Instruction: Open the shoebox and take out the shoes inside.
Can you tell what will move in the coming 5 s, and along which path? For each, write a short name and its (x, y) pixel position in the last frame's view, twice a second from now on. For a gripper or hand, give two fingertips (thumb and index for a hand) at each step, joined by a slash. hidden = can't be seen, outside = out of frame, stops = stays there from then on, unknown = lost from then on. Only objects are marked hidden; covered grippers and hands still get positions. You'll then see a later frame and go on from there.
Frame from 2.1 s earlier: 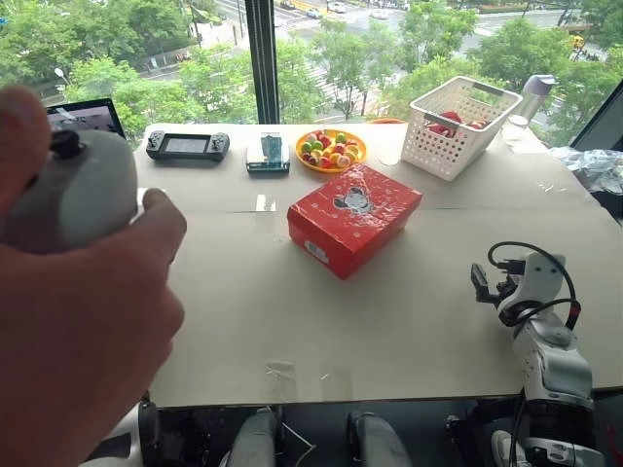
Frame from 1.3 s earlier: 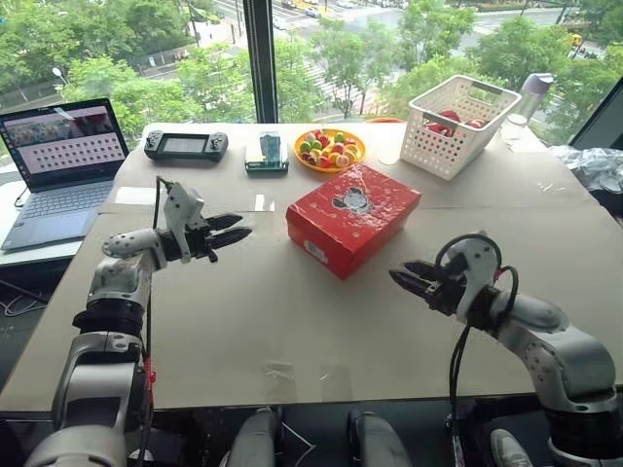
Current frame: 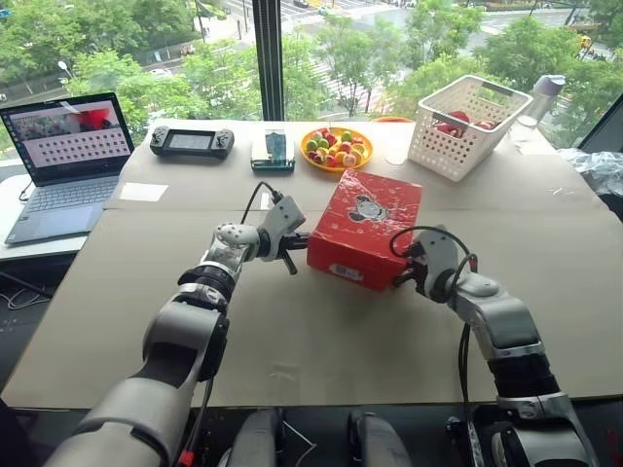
red shoebox with hinged lid: (366, 230) (335, 259) (329, 258) (327, 260) (325, 262) (323, 262) (320, 260) (313, 255) (288, 251) (253, 250) (261, 256)
left gripper: (315, 237)/(317, 241) (283, 275)/(283, 280) (272, 271)/(272, 275) (254, 264)/(254, 267) (236, 257)/(237, 260) (234, 260)/(235, 263) (229, 279)/(230, 282) (219, 321)/(220, 325) (212, 325)/(213, 328) (202, 330)/(203, 333) (168, 293)/(169, 296)
right gripper: (393, 283)/(399, 261) (384, 288)/(387, 279) (385, 282)/(389, 275) (398, 274)/(401, 269) (410, 267)/(413, 264) (387, 284)/(389, 281) (368, 283)/(370, 279) (357, 258)/(358, 254) (338, 229)/(340, 225) (311, 199)/(313, 196) (307, 206)/(310, 202)

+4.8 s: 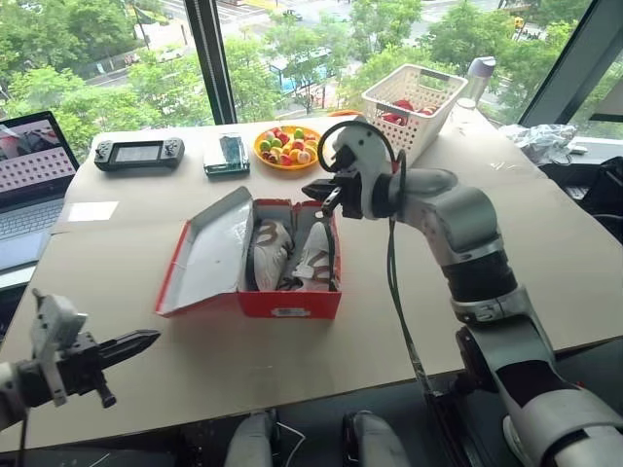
left gripper: (159, 332)/(160, 335) (183, 234)/(183, 237) (213, 234)/(213, 238) (224, 244)/(224, 247) (225, 247)/(225, 250) (226, 249)/(226, 251) stops
right gripper: (302, 191)/(304, 188) (314, 229)/(318, 223) (319, 241)/(325, 235) (312, 252)/(332, 232) (310, 235)/(328, 214) (310, 244)/(329, 222) (307, 237)/(324, 210) (299, 244)/(318, 218) (305, 255)/(325, 236) (316, 256)/(333, 237) (307, 260)/(319, 242)

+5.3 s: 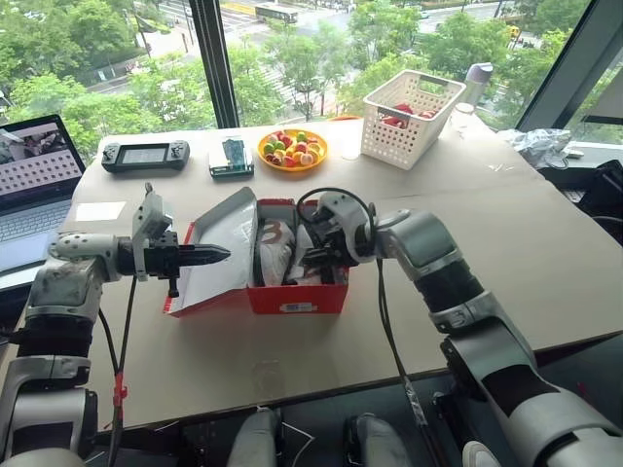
red shoebox with hinged lid: (264, 254) (261, 265) (257, 267) (259, 265) (262, 262) (260, 263) (257, 265) (259, 264) (255, 266) (258, 260) (265, 251)
white sneaker with brown trim: (312, 255) (314, 248) (307, 222) (352, 217) (416, 228) (438, 235) (437, 234) hidden (437, 233) stops
left gripper: (231, 252)/(231, 255) (233, 247)/(233, 250) (233, 243)/(233, 245) (235, 240)/(235, 243) (238, 237)/(238, 240) (241, 236)/(241, 239) stops
right gripper: (302, 262)/(312, 245) (304, 256)/(314, 241) (304, 211)/(308, 205) (350, 210)/(354, 204) (414, 225)/(419, 218) (439, 205)/(459, 186) (347, 190)/(371, 178) (266, 245)/(290, 227) (254, 280)/(279, 251) (256, 281)/(274, 256) (266, 268)/(277, 252)
human hand on the left: outside outside outside outside (19, 232)/(76, 198) (0, 109)/(25, 100) outside outside outside outside outside

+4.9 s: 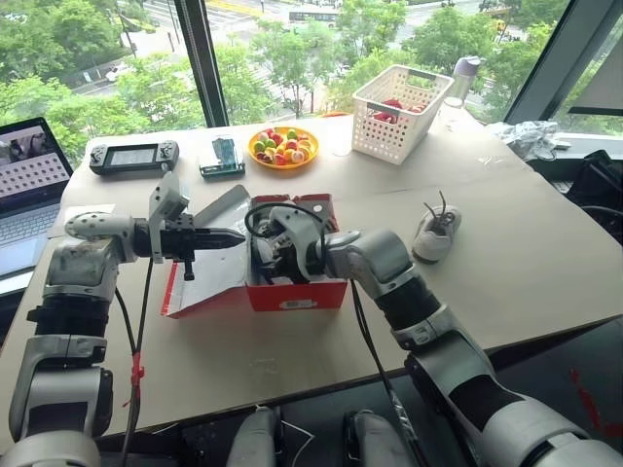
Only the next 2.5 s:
red shoebox with hinged lid: (262, 253) (287, 235) stops
white sneaker with brown trim: (271, 247) (321, 210) (382, 163) (566, 177) (479, 234) (465, 234)
right gripper: (261, 272)/(273, 256) (300, 238)/(308, 228) (360, 187)/(367, 177) (541, 196)/(549, 185) (461, 244)/(471, 232) (443, 232)/(458, 212)

